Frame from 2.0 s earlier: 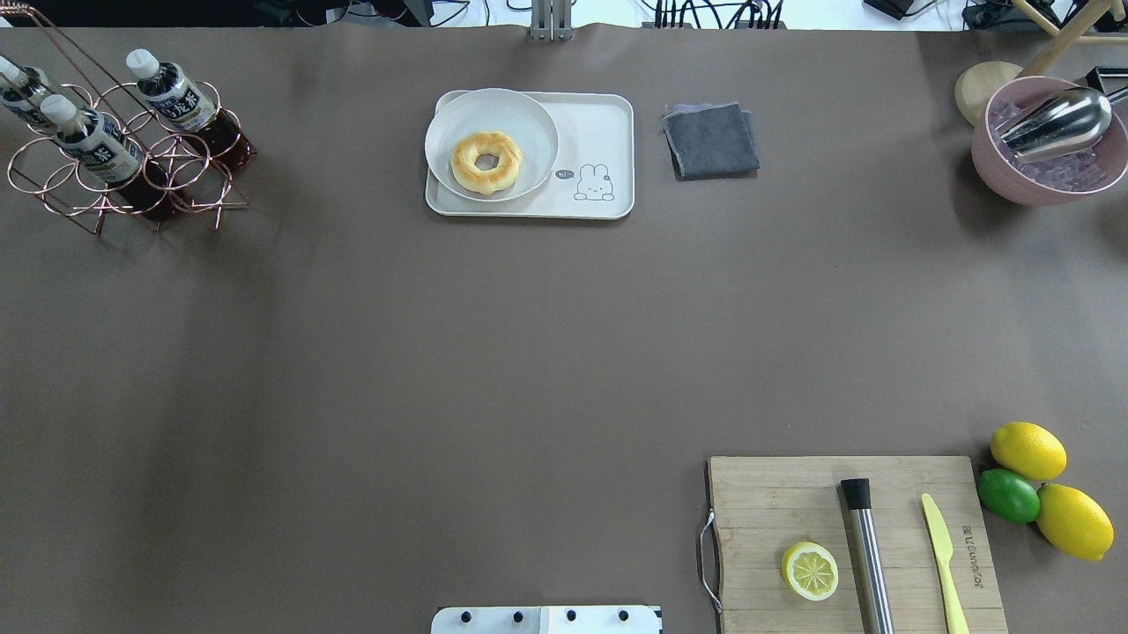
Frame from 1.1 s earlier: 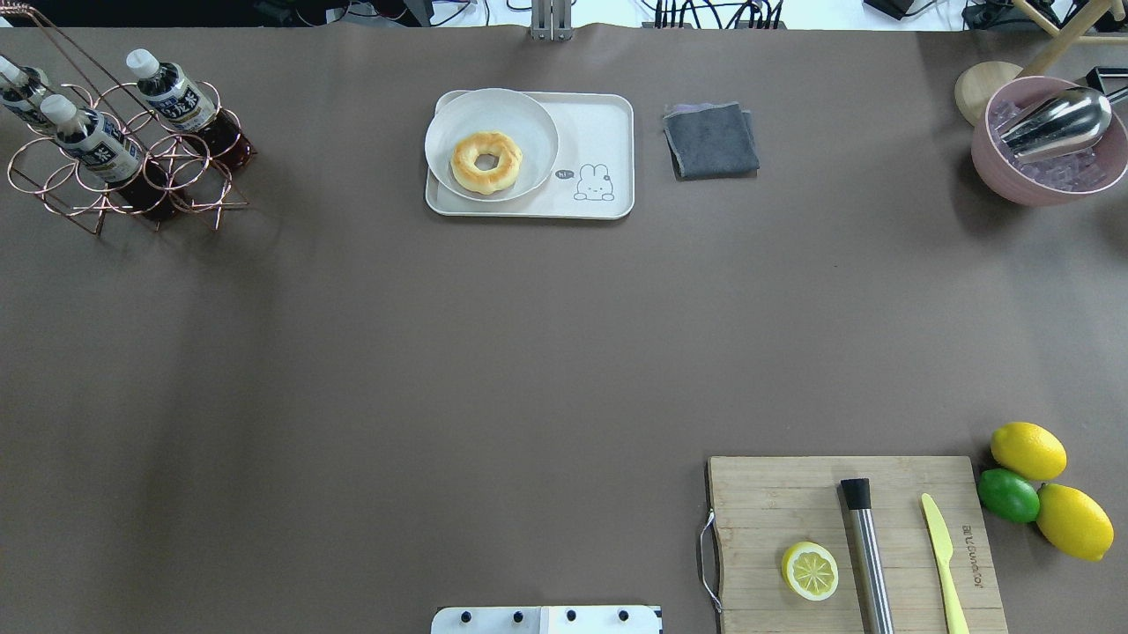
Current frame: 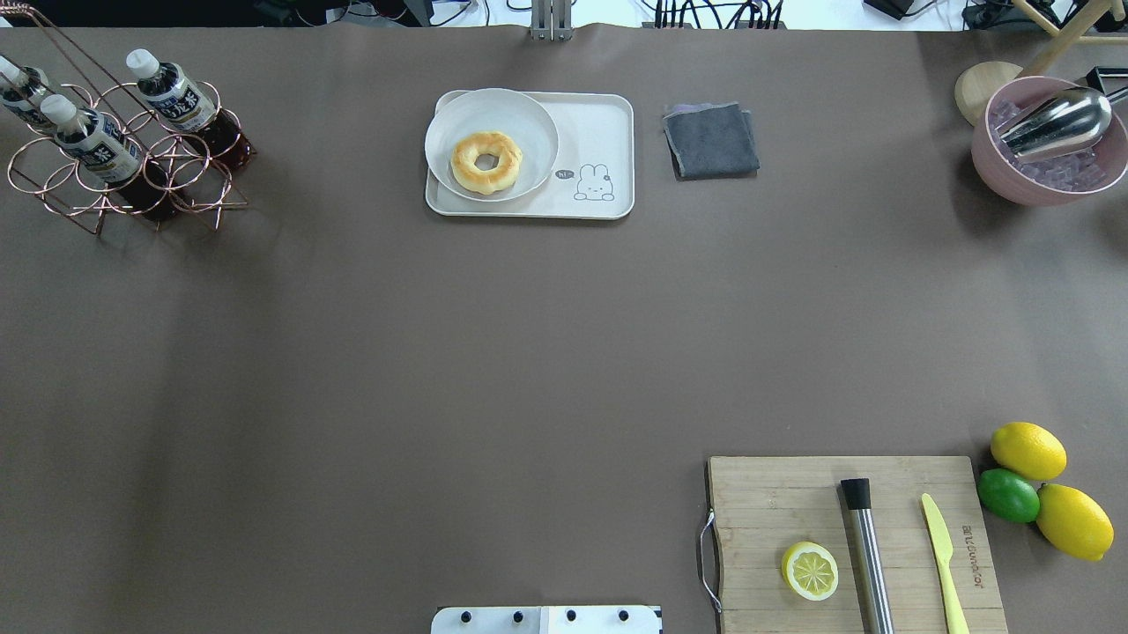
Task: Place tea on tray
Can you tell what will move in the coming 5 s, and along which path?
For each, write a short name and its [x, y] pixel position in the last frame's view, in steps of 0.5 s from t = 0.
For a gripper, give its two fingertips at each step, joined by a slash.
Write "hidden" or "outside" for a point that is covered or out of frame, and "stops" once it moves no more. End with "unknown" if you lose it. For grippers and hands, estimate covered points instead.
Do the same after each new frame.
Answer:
left gripper: outside outside outside outside outside outside [7, 202]/[0, 215] [13, 202]/[0, 215] [32, 197]/[0, 211] [63, 172]/[13, 185] [76, 148]/[26, 161]

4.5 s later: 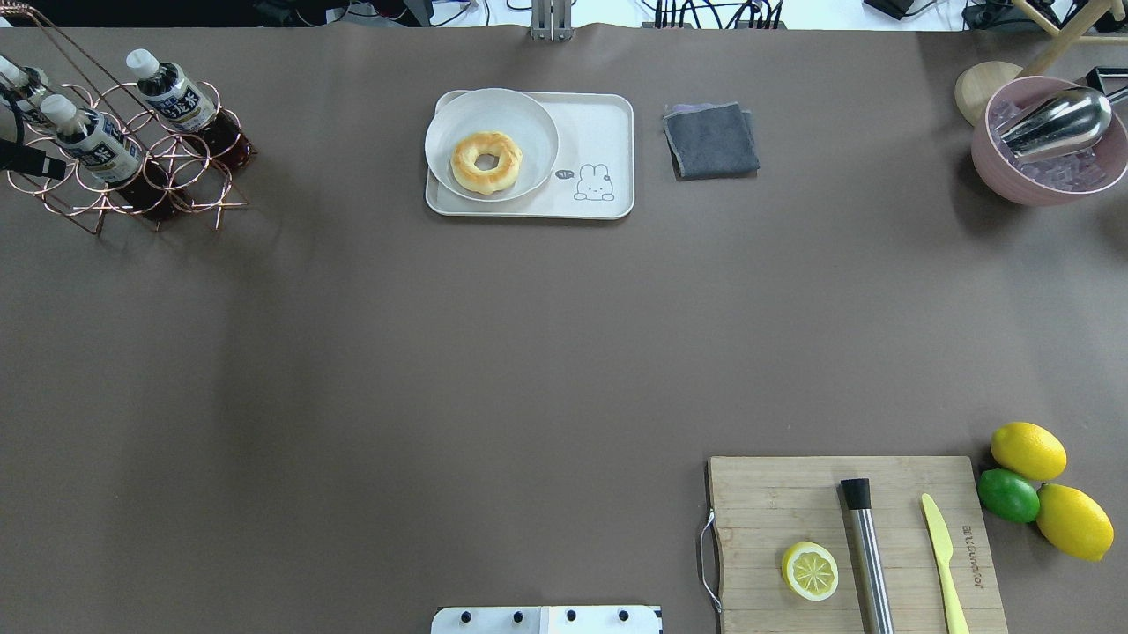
tea bottle with white cap: [116, 164] [116, 164] [116, 164] [116, 164] [116, 164] [115, 162] [108, 154] [84, 132] [76, 105] [68, 78] [172, 111]
left gripper: [65, 171]/[14, 183] [76, 147]/[27, 160] [87, 122]/[39, 136] [90, 112]/[46, 126] [87, 110]/[49, 124] [78, 110]/[53, 120] [69, 100]/[43, 111] [35, 72]/[9, 86] outside outside outside

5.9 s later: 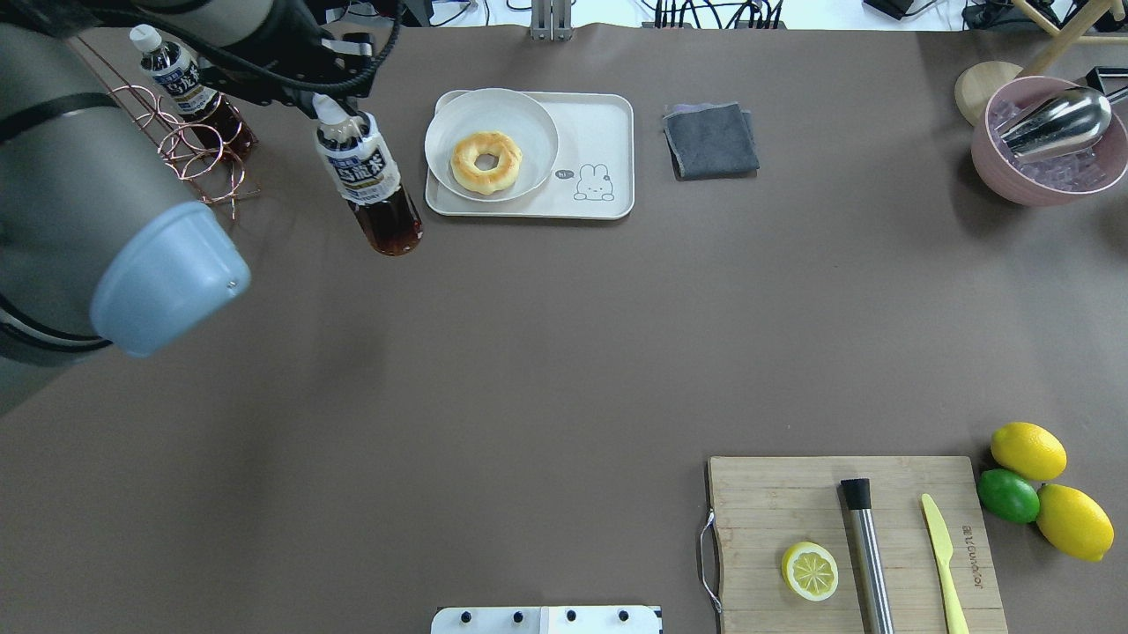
tea bottle with white cap: [367, 178] [439, 226] [511, 274] [558, 309] [554, 315] stops
left gripper: [342, 104]/[312, 113] [429, 163]/[399, 168] [515, 221]/[486, 224] [576, 264]/[540, 264] [586, 274]/[526, 274] [576, 244]/[506, 244] [439, 200]/[375, 202] [293, 157]/[236, 160] [211, 171]/[155, 178] [59, 202]/[10, 213] outside

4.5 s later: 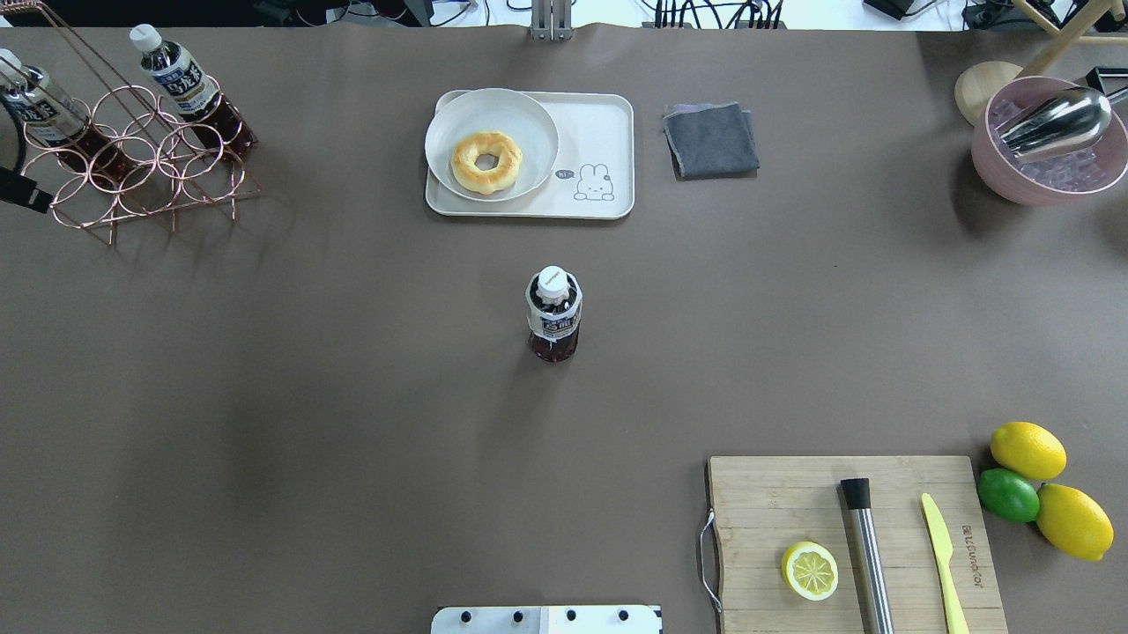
tea bottle with white cap: [553, 317] [553, 317] [553, 317] [553, 317] [553, 317] [553, 317] [553, 317] [553, 317] [554, 316] [558, 307] [573, 275]
right gripper: outside [925, 143]/[1012, 129] [840, 169]/[928, 158] [632, 241]/[720, 228] [592, 261]/[682, 248] [501, 290]/[593, 281] [501, 287]/[591, 280] [514, 287]/[590, 280] [530, 286]/[582, 280] [546, 274]/[575, 271] [564, 236]/[593, 232]

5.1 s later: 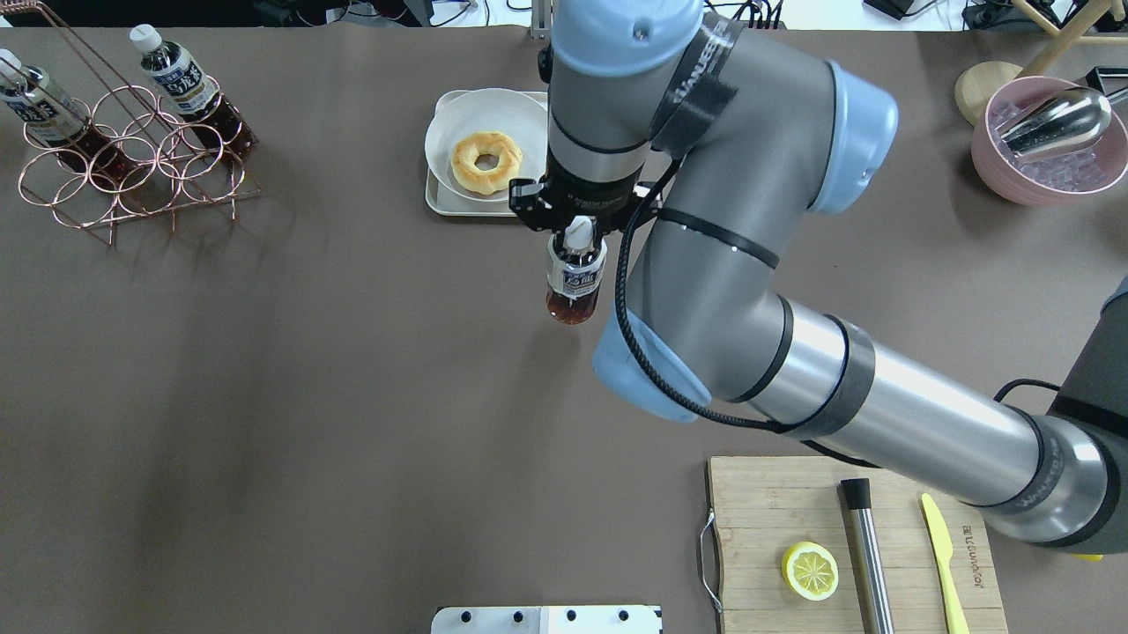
tea bottle with white cap: [575, 271] [599, 189] [624, 106] [606, 99] [595, 111] [599, 113] [606, 110] stops
right gripper: [566, 231]/[596, 227] [591, 135]/[620, 132] [617, 39]/[645, 37] [596, 34]/[624, 32] [584, 49]/[613, 48] [588, 56]/[617, 54] [590, 54]/[630, 52] [579, 57]/[649, 53] [599, 52]/[682, 48] [722, 101]/[801, 95] [977, 151]/[1033, 148]

